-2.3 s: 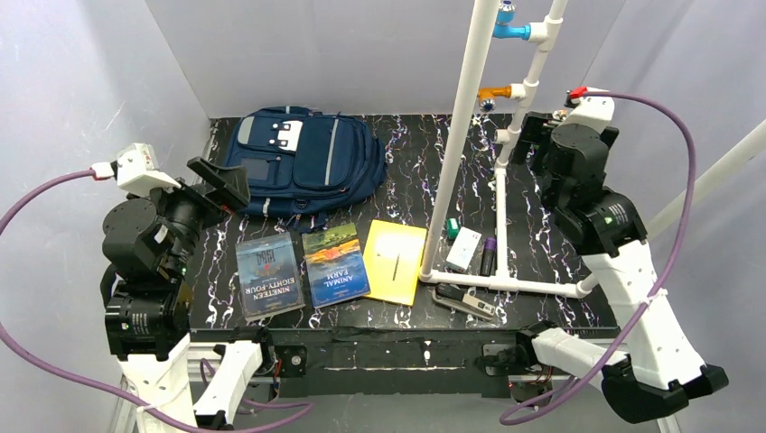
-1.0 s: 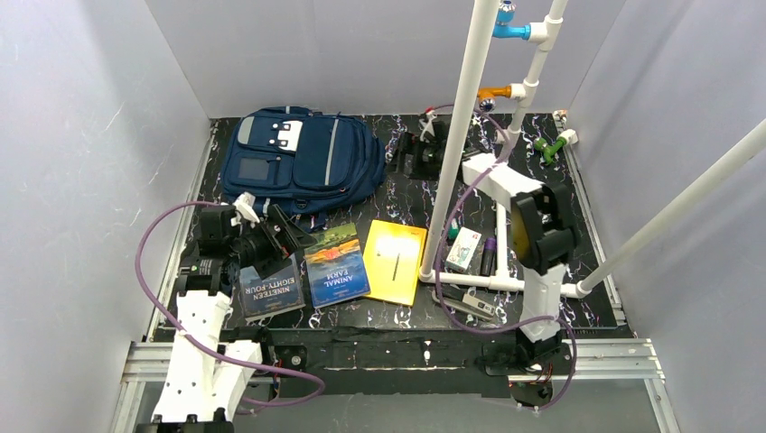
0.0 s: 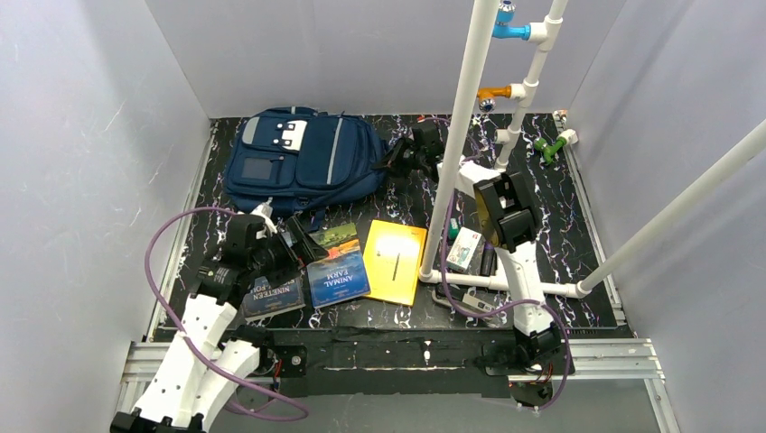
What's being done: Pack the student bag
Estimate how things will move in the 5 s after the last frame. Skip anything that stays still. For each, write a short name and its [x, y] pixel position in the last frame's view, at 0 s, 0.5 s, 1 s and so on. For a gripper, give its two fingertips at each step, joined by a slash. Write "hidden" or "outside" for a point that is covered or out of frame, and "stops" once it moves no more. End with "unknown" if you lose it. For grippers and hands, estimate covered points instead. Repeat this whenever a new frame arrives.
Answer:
navy blue backpack: [305, 160] [319, 154] [328, 150] [327, 150] [325, 149] [323, 148] [323, 148] [325, 147] [330, 149] stops
left gripper: [309, 266]/[327, 254] [314, 234]/[327, 223] [316, 209]/[327, 200] [311, 206]/[321, 199] [306, 207]/[315, 201] [302, 203]/[310, 197] [307, 207]/[317, 201] [310, 189]/[324, 182] [339, 158]/[348, 152] [361, 136]/[367, 131] [364, 136]/[372, 130]
right gripper: [381, 164]/[384, 167] [389, 145]/[391, 148] [393, 133]/[396, 136] [390, 134]/[393, 137] [387, 133]/[389, 136] [384, 133]/[387, 136] [383, 133]/[386, 136] [387, 125]/[390, 129] [385, 121]/[387, 125] stops

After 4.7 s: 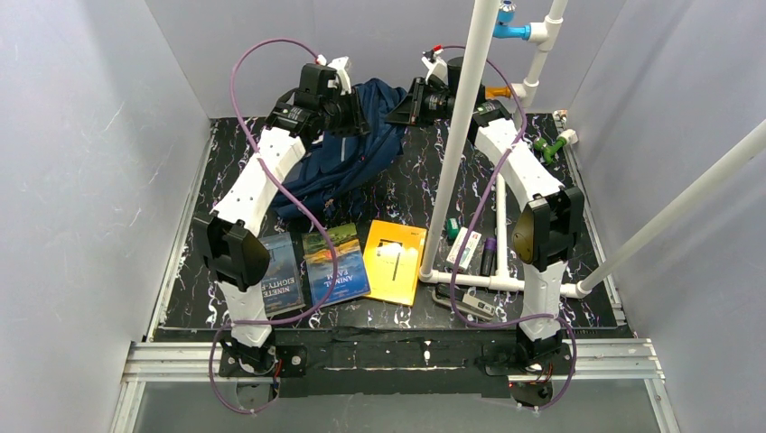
navy blue backpack: [335, 150] [333, 148] [334, 147] [336, 146] [340, 141] [353, 129] [358, 130] stops
left gripper: [363, 135]/[369, 130] [359, 138]/[368, 131] [345, 142]/[353, 134] [354, 139]/[359, 135] [351, 124]/[354, 120] [363, 100]/[365, 98] stops
right gripper: [385, 117]/[388, 121] [382, 115]/[384, 119] [383, 113]/[386, 117] [384, 113]/[387, 116] [396, 112]/[409, 123] [393, 160]/[408, 171] [389, 170]/[403, 181] [377, 178]/[389, 188] [376, 177]/[386, 186] stops

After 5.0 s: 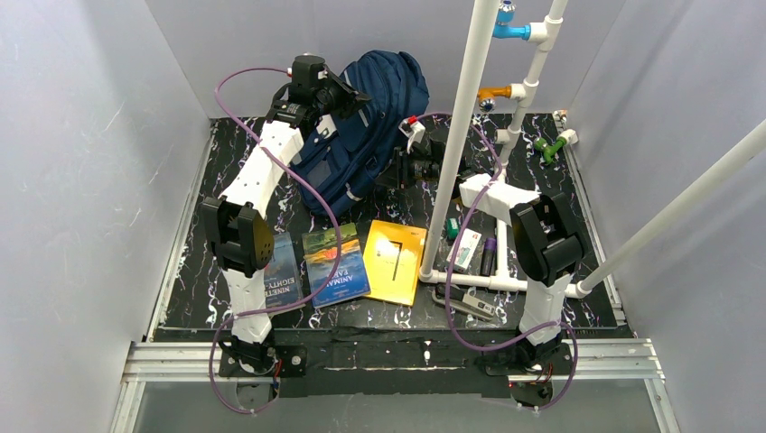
navy blue backpack: [359, 132] [359, 132] [358, 133] [355, 144] [353, 149] [349, 158] [348, 167] stops
left gripper: [369, 99]/[371, 97] [369, 99]/[371, 97] [368, 101]/[370, 99] [368, 120]/[371, 116] [360, 133]/[363, 130] [356, 148]/[359, 145] [362, 163]/[373, 153] [377, 166]/[389, 156] [393, 162]/[401, 156] [395, 154]/[404, 149] [396, 147]/[405, 142]
right gripper: [375, 178]/[382, 184] [376, 179]/[382, 185] [377, 175]/[382, 180] [387, 160]/[391, 164] [389, 147]/[392, 151] [402, 130]/[405, 134] [406, 125]/[409, 129] [407, 120]/[409, 124] stops

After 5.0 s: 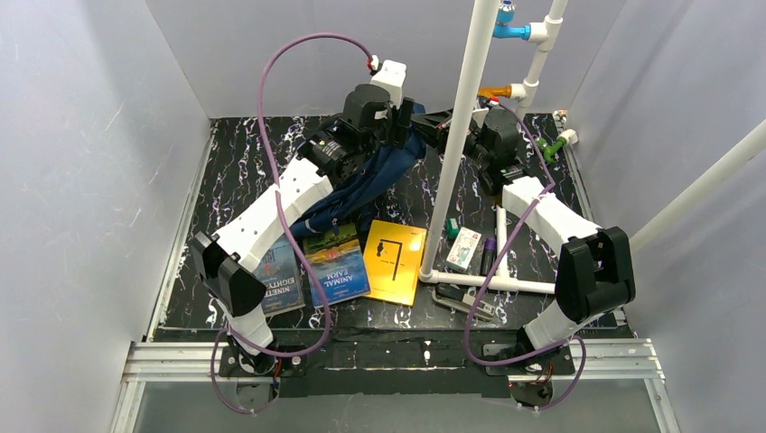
navy blue backpack: [352, 170] [352, 170] [345, 178] [340, 185] [336, 191] [333, 192] [331, 192] [328, 191] stops
left gripper: [396, 147]/[406, 142] [395, 149]/[402, 145] [384, 175]/[391, 170] [380, 186]/[386, 181] [376, 196]/[382, 191] [375, 193]/[381, 189] [373, 189]/[379, 184] [370, 187]/[376, 182] stops
right gripper: [408, 116]/[410, 120] [407, 116]/[409, 120] [403, 125]/[405, 128] [403, 140]/[407, 144] [404, 155]/[409, 160] [398, 165]/[403, 170] [390, 173]/[396, 178] [384, 178]/[389, 184] [380, 178]/[384, 182] stops

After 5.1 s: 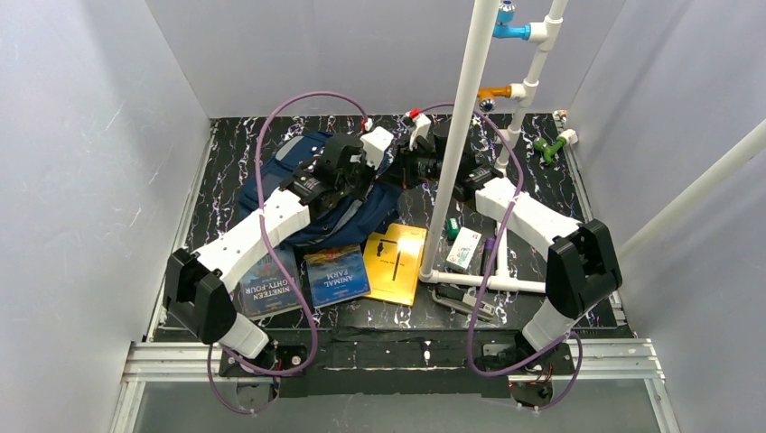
navy blue backpack: [322, 190] [323, 201] [328, 201] [327, 197] [300, 178] [283, 165] stops
left gripper: [366, 191]/[372, 187] [347, 186]/[353, 181] [345, 172]/[351, 167] [340, 158]/[346, 154] [325, 144]/[331, 140] [308, 140]/[322, 136] [304, 191]/[323, 187] [315, 261]/[334, 251] [319, 276]/[338, 264] stops
right gripper: [377, 177]/[381, 181] [383, 162]/[391, 173] [383, 150]/[393, 163] [386, 146]/[397, 159] [398, 168]/[411, 175] [404, 190]/[419, 192] [391, 208]/[407, 211] [371, 221]/[388, 223] [359, 225]/[377, 230] [349, 226]/[367, 235] [353, 220]/[371, 229]

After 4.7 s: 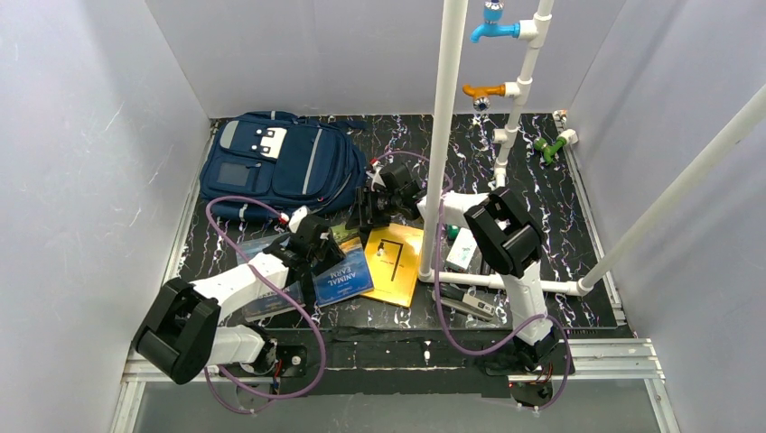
Animal Farm book: [337, 263] [338, 263] [340, 261] [353, 247] [363, 236] [380, 208] [376, 168] [373, 161] [354, 177] [338, 239] [333, 263]
left gripper: [323, 273]/[345, 257] [321, 277]/[341, 262] [319, 280]/[338, 266] [339, 267]/[352, 258] [353, 257]/[363, 251] [345, 237]/[363, 229] [326, 168]/[344, 154] [347, 151]/[356, 142] [340, 145]/[353, 135] [338, 162]/[357, 152] [343, 247]/[361, 244]
right gripper: [347, 226]/[365, 236] [358, 214]/[375, 224] [369, 204]/[384, 213] [367, 210]/[383, 217] [368, 217]/[383, 222] [384, 192]/[391, 197] [379, 152]/[384, 156] [376, 144]/[381, 148] [386, 136]/[399, 142] [397, 141]/[414, 149] [383, 175]/[400, 183]

